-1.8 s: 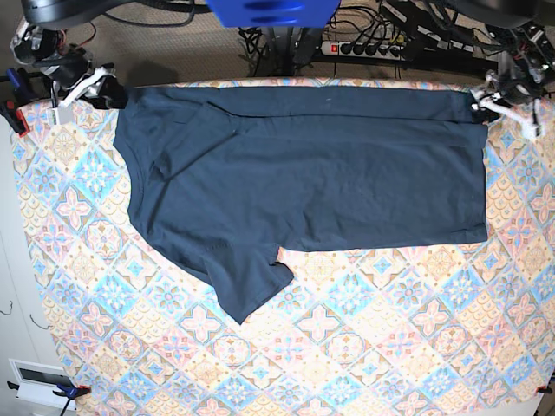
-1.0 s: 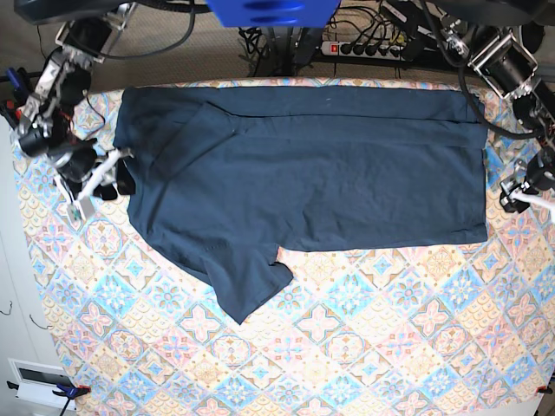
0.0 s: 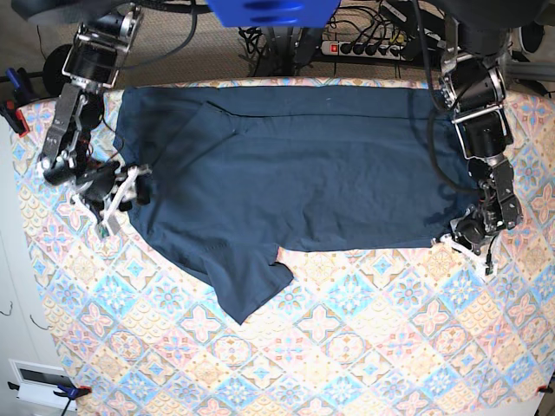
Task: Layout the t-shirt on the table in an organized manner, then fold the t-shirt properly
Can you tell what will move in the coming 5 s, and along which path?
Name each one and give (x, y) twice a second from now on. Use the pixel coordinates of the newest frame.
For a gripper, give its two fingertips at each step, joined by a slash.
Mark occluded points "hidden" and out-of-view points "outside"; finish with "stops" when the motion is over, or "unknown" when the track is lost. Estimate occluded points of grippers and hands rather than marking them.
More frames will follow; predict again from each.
dark blue t-shirt: (297, 177) (295, 176) (293, 175) (287, 171) (280, 168) (274, 163) (271, 152) (264, 148) stops
robot's left gripper: (454, 239)/(453, 239) (468, 230)/(467, 230) (475, 220)/(474, 220) (481, 216)/(480, 217) (481, 219)/(479, 220) (497, 187)/(496, 188) (481, 148)/(480, 149) (487, 144)/(467, 152) (498, 140)/(481, 150) (498, 145)/(481, 156) (498, 146)/(481, 156)
robot's right gripper: (148, 193)/(133, 198) (175, 247)/(161, 256) (180, 248)/(167, 257) (173, 243)/(163, 250) (153, 267)/(152, 267) (126, 225)/(125, 226) (122, 183)/(121, 184) (113, 199)/(99, 207) (121, 206)/(108, 215) (162, 236)/(149, 244) (176, 227)/(164, 231)

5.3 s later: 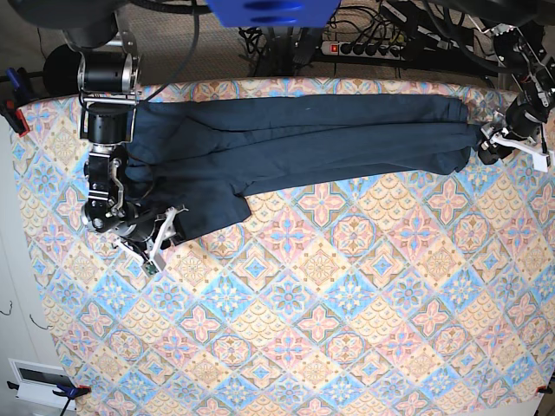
dark blue t-shirt: (264, 148) (265, 147) (266, 147) (268, 146) (269, 146) (276, 146) (300, 147) (310, 148) (289, 148) (281, 148) (281, 148)
robot's left gripper: (498, 146)/(481, 156) (497, 146)/(480, 156) (497, 147)/(481, 157) (498, 147)/(481, 157) (476, 140)/(454, 147) (449, 137)/(424, 142) (492, 147)/(490, 148) (442, 148)/(439, 149) (400, 146)/(397, 147) (382, 150)/(365, 155) (391, 170)/(375, 172)
robot's right gripper: (182, 224)/(171, 230) (168, 215)/(167, 215) (167, 140)/(166, 141) (173, 128)/(169, 131) (160, 142)/(147, 149) (160, 141)/(147, 148) (161, 141)/(148, 148) (166, 174)/(153, 181) (164, 170)/(151, 176) stops

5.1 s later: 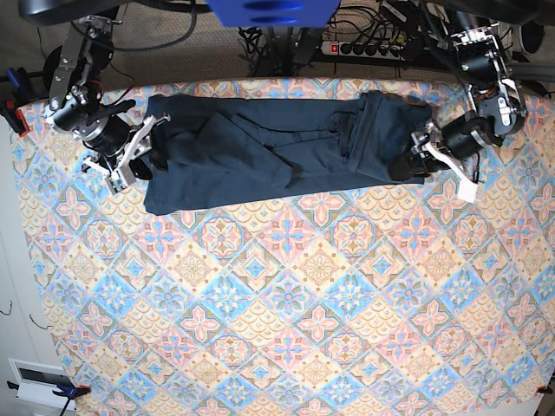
dark blue t-shirt: (281, 148) (281, 148) (281, 148) (273, 149) (265, 149) (228, 173) (249, 173) (269, 170) (278, 170) (283, 170) (283, 170)
robot's left gripper: (407, 169)/(390, 170) (438, 169)/(421, 172) (438, 165)/(421, 169) (438, 167)/(421, 170) (438, 167)/(421, 170) (458, 162)/(441, 167) (441, 151)/(432, 154) (426, 147)/(416, 149) (425, 148)/(415, 150) (421, 149)/(411, 151) (398, 151)/(387, 152)
robot's right gripper: (164, 159)/(151, 166) (157, 174)/(142, 179) (161, 151)/(136, 158) (189, 148)/(171, 154) (177, 150)/(175, 150) (112, 203)/(110, 204) (199, 176)/(196, 178) (266, 174)/(264, 176) (305, 175)/(304, 179) (296, 143)/(292, 156) (270, 155)/(264, 168)

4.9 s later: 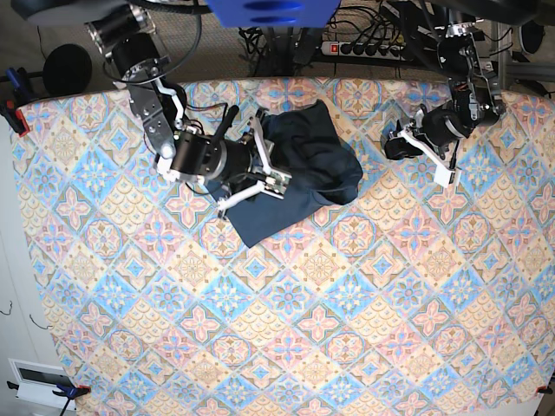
dark blue t-shirt: (283, 170) (283, 170) (295, 162) (305, 156) (304, 158) (303, 160) (304, 164) (306, 167) (287, 187) (253, 226) (240, 242)
robot's left gripper: (398, 149)/(388, 149) (397, 154)/(387, 155) (403, 163)/(392, 164) (353, 160)/(342, 157) (321, 169)/(310, 168) (389, 132)/(378, 132) (346, 107)/(336, 104) (362, 113)/(355, 111) (346, 172)/(338, 168) (288, 238)/(280, 235) (377, 240)/(369, 241)
robot's right gripper: (275, 162)/(269, 175) (216, 200)/(207, 208) (291, 136)/(289, 149) (273, 183)/(268, 195) (237, 212)/(229, 223) (238, 212)/(229, 222) (261, 198)/(260, 200) (286, 208)/(285, 209) (224, 193)/(223, 194) (188, 151)/(186, 153) (270, 205)/(270, 206)

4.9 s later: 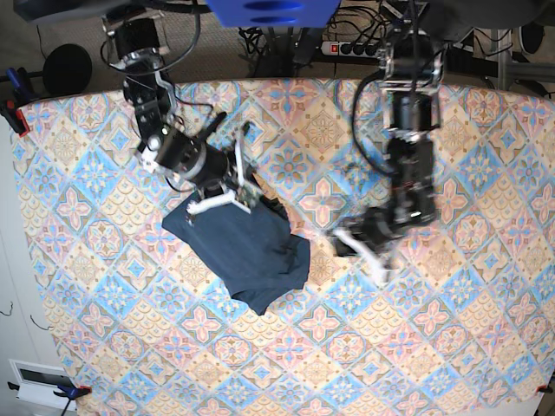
dark blue t-shirt: (239, 244) (241, 238) (241, 237) (242, 235) (245, 228) (247, 224) (248, 224) (241, 225) (194, 228) (159, 231) (158, 231)
robot's left gripper: (350, 246)/(341, 246) (427, 193)/(420, 195) (432, 179)/(424, 181) (427, 179)/(419, 180) (426, 177)/(419, 179) (426, 173)/(419, 175) (426, 173)/(419, 175) (422, 174)/(414, 176) stops
robot's right gripper: (254, 188)/(254, 188) (310, 251)/(309, 252) (237, 277)/(237, 277) (208, 212)/(208, 212) (241, 166)/(241, 166) (253, 198)/(253, 198) (309, 237)/(309, 237) (282, 218)/(282, 218) (210, 239)/(210, 239) (205, 237)/(205, 237) (200, 181)/(199, 182)

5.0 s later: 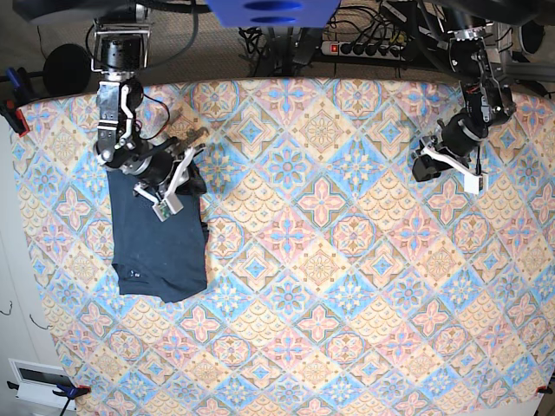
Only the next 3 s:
robot's left gripper: (421, 171)/(414, 173) (421, 169)/(414, 170) (466, 100)/(458, 101) (462, 9)/(461, 9) outside outside unknown
robot's right gripper: (200, 181)/(199, 182) (188, 175)/(188, 175) (166, 90)/(166, 90) (143, 9)/(143, 9) outside (181, 1)/(180, 1) unknown

